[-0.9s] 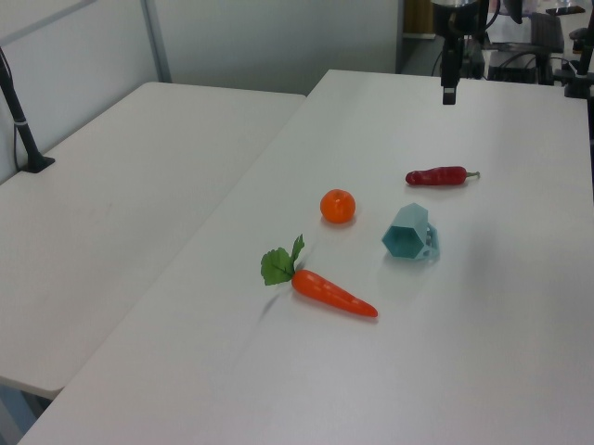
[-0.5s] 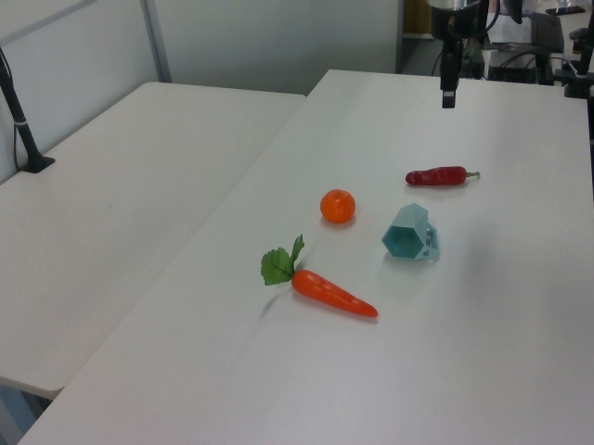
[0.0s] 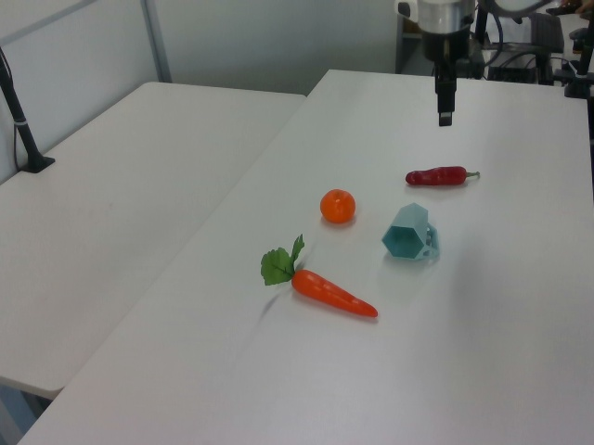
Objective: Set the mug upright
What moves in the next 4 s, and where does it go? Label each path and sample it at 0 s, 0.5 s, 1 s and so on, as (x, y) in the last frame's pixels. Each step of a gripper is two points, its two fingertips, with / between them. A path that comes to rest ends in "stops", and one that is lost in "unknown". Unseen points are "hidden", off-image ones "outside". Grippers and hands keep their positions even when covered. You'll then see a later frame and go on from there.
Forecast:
teal hexagonal mug: (410, 233) (410, 233) (410, 233) (410, 233) (413, 225) (411, 196) (411, 200) (402, 221) (399, 221)
robot gripper: (445, 125)/(445, 120) (432, 173)/(432, 165) (415, 233)/(416, 221) (405, 250)/(407, 231) (401, 231)/(402, 223) (401, 198)/(401, 192) (406, 189)/(406, 184) (396, 206)/(396, 199) (402, 171)/(402, 164)

